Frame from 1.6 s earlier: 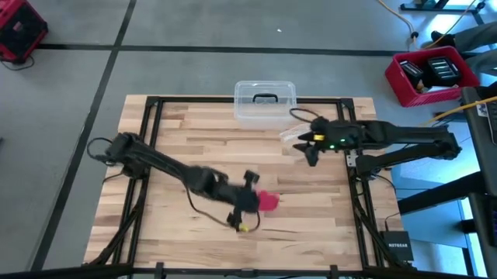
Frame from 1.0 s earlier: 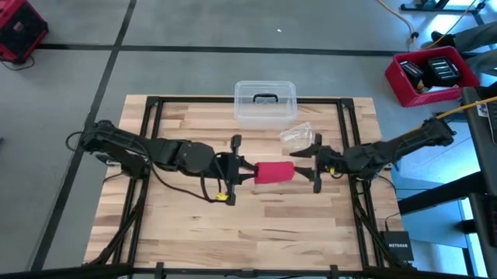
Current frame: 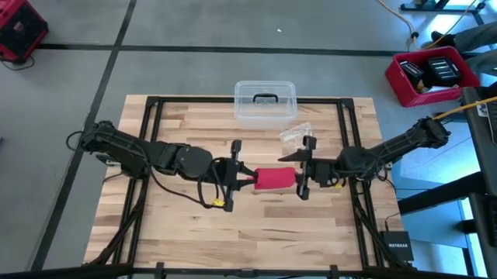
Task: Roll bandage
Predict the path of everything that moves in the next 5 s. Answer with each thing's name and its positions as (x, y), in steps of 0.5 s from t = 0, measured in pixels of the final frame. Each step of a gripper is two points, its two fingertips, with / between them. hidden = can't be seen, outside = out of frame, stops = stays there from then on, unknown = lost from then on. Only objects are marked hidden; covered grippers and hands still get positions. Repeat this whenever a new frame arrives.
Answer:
pink bandage: (275, 178) (277, 177) (279, 176) (278, 182) (278, 188) (271, 180) (266, 172) (270, 165) stops
robot's left gripper: (264, 179)/(264, 181) (266, 190)/(266, 191) (264, 192)/(264, 194) (264, 189)/(264, 191) (257, 218)/(256, 219) (243, 213)/(243, 215) (254, 174)/(254, 176) (259, 169)/(259, 170) (258, 172)/(259, 173) stops
robot's right gripper: (277, 170)/(278, 160) (279, 156)/(279, 155) (289, 148)/(289, 148) (303, 149)/(303, 149) (293, 136)/(293, 136) (286, 139)/(286, 138) (269, 165)/(270, 164) (269, 168)/(270, 159) (279, 167)/(280, 154) (278, 176)/(278, 164) (268, 182)/(267, 170)

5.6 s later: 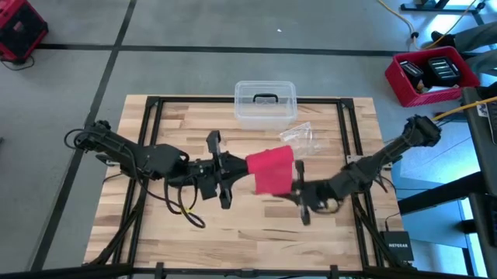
pink bandage: (271, 167) (278, 175) (285, 182) (289, 190) (283, 198) (278, 198) (274, 198) (271, 197) (275, 188) (279, 179) (280, 181)
robot's left gripper: (258, 165)/(258, 167) (263, 149)/(263, 150) (272, 165)/(272, 166) (272, 210)/(272, 210) (265, 226)/(265, 227) (268, 206)/(268, 207) (265, 201)/(265, 202) (265, 202)/(264, 203) (270, 186)/(270, 187) stops
robot's right gripper: (272, 194)/(272, 194) (289, 218)/(289, 217) (301, 215)/(301, 215) (296, 166)/(296, 166) (276, 163)/(276, 162) (272, 178)/(272, 171) (291, 167)/(290, 155) (293, 155)/(296, 143) (290, 176)/(292, 164) (282, 187)/(282, 173) (273, 178)/(273, 166)

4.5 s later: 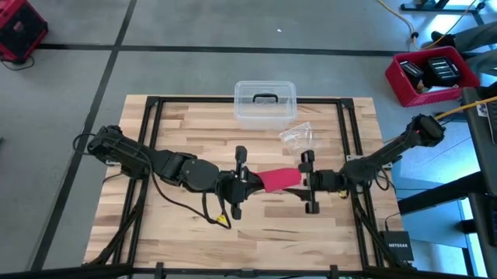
pink bandage: (279, 179) (280, 181) (280, 183) (281, 184) (285, 181) (290, 177) (290, 183) (287, 181) (283, 173) stops
robot's left gripper: (271, 183)/(271, 184) (271, 183)/(271, 184) (268, 198)/(267, 199) (267, 200)/(266, 201) (264, 218)/(263, 220) (262, 220)/(262, 221) (271, 220)/(271, 221) (273, 188)/(273, 189) (273, 181)/(273, 183) stops
robot's right gripper: (282, 187)/(282, 173) (273, 178)/(273, 166) (277, 170)/(277, 169) (292, 158)/(292, 158) (293, 144)/(293, 144) (311, 125)/(311, 125) (294, 146)/(294, 146) (284, 163)/(284, 162) (284, 163)/(285, 161) (290, 166)/(291, 156) (288, 179)/(288, 169)

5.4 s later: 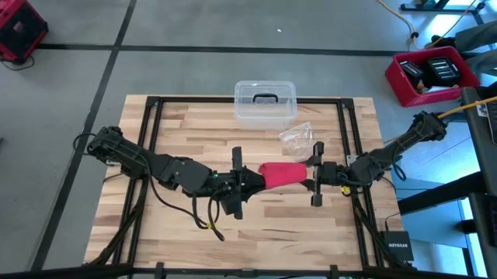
pink bandage: (283, 174) (283, 174) (285, 173) (287, 170) (290, 166) (287, 160) (287, 160) (287, 161) (287, 161) (287, 165) (289, 170)
robot's left gripper: (273, 183)/(273, 184) (273, 183)/(273, 184) (272, 180)/(272, 181) (277, 165)/(277, 166) (279, 161)/(279, 162) (278, 167)/(278, 168) stops
robot's right gripper: (287, 176)/(288, 166) (282, 174)/(283, 171) (289, 185)/(289, 185) (291, 192)/(291, 191) (297, 198)/(297, 198) (294, 177)/(297, 165) (299, 170)/(301, 159) (288, 165)/(288, 154) (281, 168)/(282, 160) (282, 176)/(282, 176) (297, 205)/(297, 205)

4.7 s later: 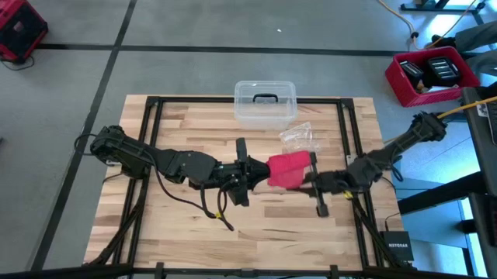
pink bandage: (288, 167) (290, 172) (292, 177) (291, 181) (288, 186) (285, 188) (285, 188) (285, 194) (284, 198) (287, 210) (284, 191)
robot's left gripper: (277, 169)/(277, 170) (282, 171)/(282, 171) (280, 174)/(279, 175) (280, 188)/(280, 189) (279, 201)/(278, 201) stops
robot's right gripper: (287, 190)/(287, 190) (299, 206)/(299, 206) (304, 204)/(304, 204) (295, 173)/(295, 172) (286, 171)/(286, 171) (280, 180)/(281, 171) (282, 185)/(282, 174) (283, 188)/(283, 179) (277, 192)/(277, 184) (284, 208)/(282, 201) (276, 180)/(277, 171)

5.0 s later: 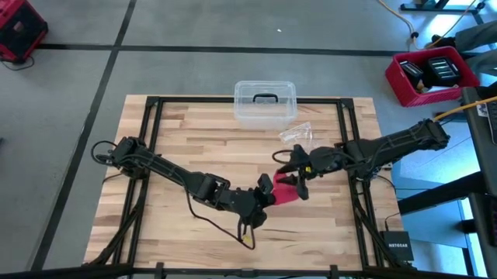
robot's left gripper: (277, 203)/(277, 203) (277, 201)/(276, 201) (277, 201)/(276, 201) (277, 202)/(276, 203) (277, 202)/(276, 203) (277, 200)/(277, 201) (275, 195)/(275, 196) (273, 188)/(273, 188) (275, 189)/(275, 190) (272, 193)/(272, 194) (272, 194)/(272, 195)
robot's right gripper: (276, 180)/(277, 171) (282, 179)/(282, 170) (277, 183)/(277, 175) (285, 185)/(283, 177) (284, 180)/(282, 171) (298, 185)/(295, 177) (307, 194)/(304, 184) (298, 189)/(297, 180) (295, 188)/(295, 179) (295, 188)/(295, 178) (296, 193)/(295, 184)

